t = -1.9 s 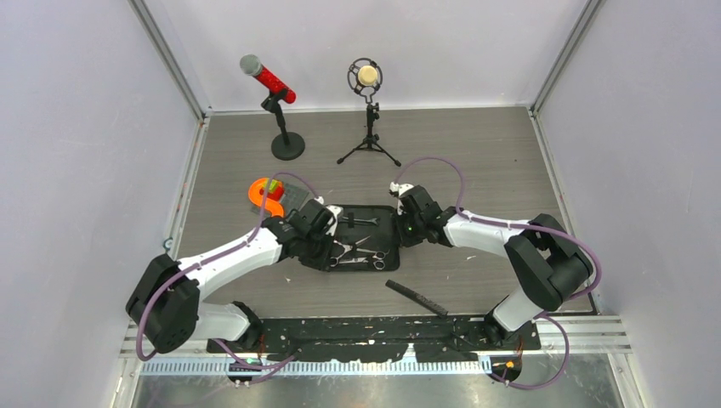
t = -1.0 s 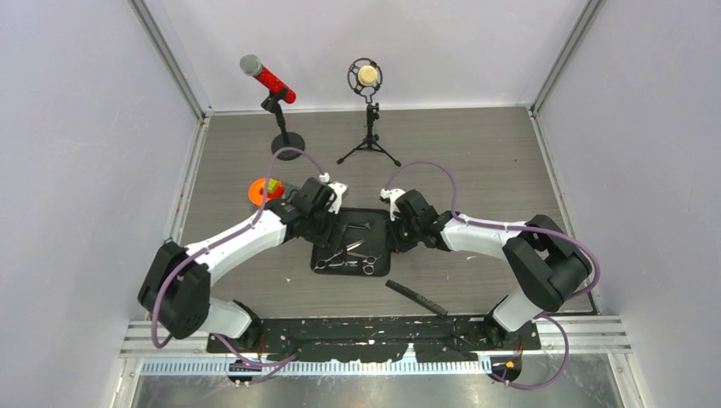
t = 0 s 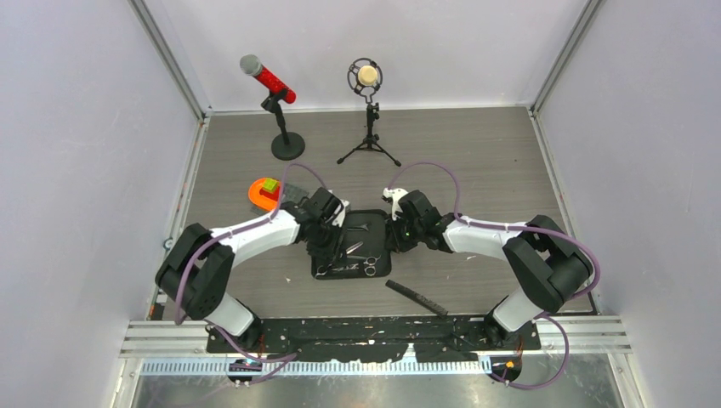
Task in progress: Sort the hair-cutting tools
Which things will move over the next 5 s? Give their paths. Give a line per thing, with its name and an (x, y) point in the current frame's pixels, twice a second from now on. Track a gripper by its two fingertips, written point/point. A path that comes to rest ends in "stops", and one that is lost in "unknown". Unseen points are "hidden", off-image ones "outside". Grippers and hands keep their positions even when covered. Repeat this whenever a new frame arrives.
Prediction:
silver thinning scissors: (342, 251) (346, 250) (349, 247) (351, 248) (352, 254) (357, 256) (359, 259) (357, 261) (350, 263) stops
silver cutting scissors: (355, 267) (361, 265) (368, 261) (375, 258) (377, 258) (381, 260) (383, 261) (380, 264) (371, 271) stops
robot's left gripper: (330, 260)/(339, 263) (328, 248)/(349, 261) (340, 246)/(356, 261) (347, 252)/(350, 256) (350, 257)/(352, 259) (358, 257)/(360, 259) (360, 262)/(362, 263) (356, 258)/(360, 260) (351, 242)/(364, 249) (332, 256)/(347, 267) (330, 266)/(342, 274)
robot's right gripper: (387, 247)/(389, 246) (394, 237)/(395, 236) (397, 231)/(398, 230) (397, 230)/(398, 230) (395, 230)/(396, 229) (392, 229)/(394, 229) (391, 229)/(393, 228) (393, 231)/(395, 230) (392, 243)/(397, 241) stops

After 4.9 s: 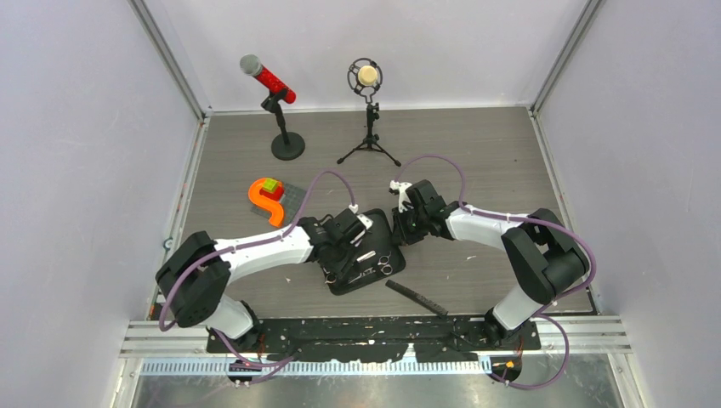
robot's left gripper: (331, 264)/(342, 272) (332, 272)/(341, 278) (340, 274)/(343, 276) (349, 269)/(353, 272) (339, 266)/(345, 269) (337, 246)/(365, 262) (356, 251)/(379, 273) (360, 251)/(380, 271) (359, 251)/(380, 271) (359, 249)/(378, 264) (351, 241)/(376, 258)
robot's right gripper: (393, 243)/(396, 242) (393, 243)/(395, 242) (391, 241)/(393, 240) (385, 239)/(386, 239) (383, 240)/(385, 240) (388, 244)/(403, 240) (393, 252)/(400, 250) stops

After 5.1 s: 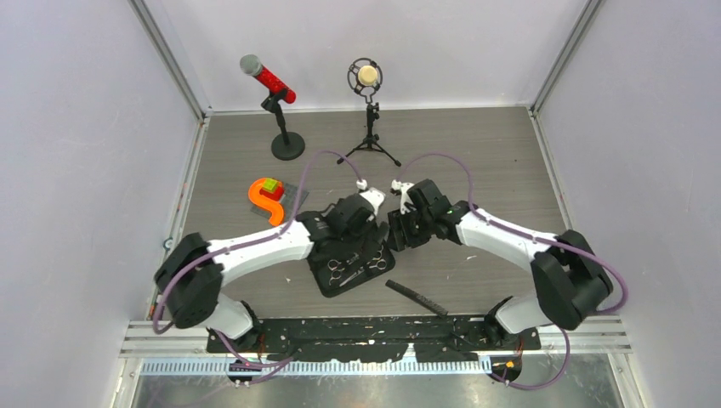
black comb: (416, 298) (416, 298) (420, 288) (427, 274) (428, 271) stops
silver cutting scissors: (364, 269) (364, 269) (364, 269) (364, 269) (364, 266) (364, 261) (364, 257) (364, 253) (364, 248) stops
black hair clip: hidden (338, 238) (338, 238) (338, 238) (336, 239) (333, 241) (330, 243) (328, 244) stops
robot's left gripper: (346, 232)/(374, 248) (284, 220)/(317, 223) (269, 238)/(302, 240) (274, 243)/(306, 246) (288, 252)/(319, 252) (313, 212)/(342, 216) (317, 239)/(339, 238) (317, 256)/(339, 250) (321, 268)/(343, 261) (312, 262)/(337, 256) (259, 232)/(293, 229)
robot's right gripper: (390, 248)/(402, 244) (401, 292)/(419, 279) (405, 299)/(417, 290) (422, 266)/(424, 266) (412, 253)/(421, 251) (380, 279)/(388, 277) (373, 253)/(382, 251) (383, 231)/(397, 229) (415, 244)/(446, 242) (423, 259)/(449, 259) (427, 264)/(443, 265)

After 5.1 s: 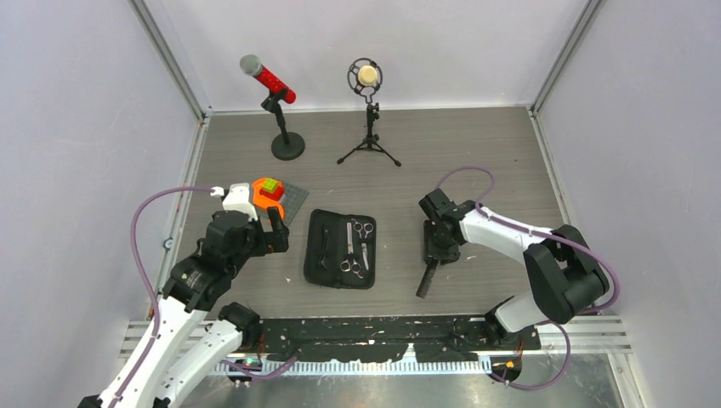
robot's left gripper: (252, 231)/(287, 229) (237, 231)/(275, 230) stops
robot's right gripper: (429, 264)/(441, 265) (424, 262)/(432, 262) (407, 251)/(412, 250) (391, 279)/(423, 278) (400, 282)/(425, 283) (417, 284)/(434, 285) (421, 284)/(433, 284) (424, 283)/(432, 282) (426, 275)/(438, 273) (423, 264)/(441, 258) (418, 264)/(433, 259)

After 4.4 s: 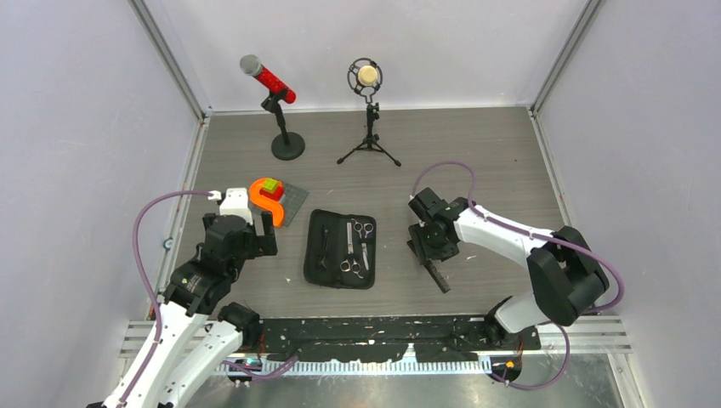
robot's right gripper: (424, 264)/(442, 259) (418, 264)/(433, 259) (418, 264)/(425, 261) (408, 260)/(410, 259) (418, 275)/(430, 271) stops

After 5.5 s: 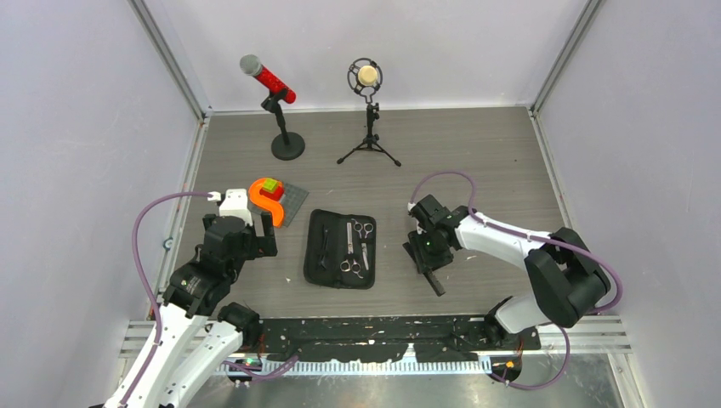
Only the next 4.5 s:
black comb: (424, 268) (405, 273) (397, 273) (401, 270) stops
robot's right gripper: (419, 273)/(432, 269) (400, 276)/(408, 273) (396, 272)/(400, 271) (401, 269)/(415, 264) (409, 277)/(423, 271) (405, 273)/(418, 267) (403, 272)/(415, 266) stops

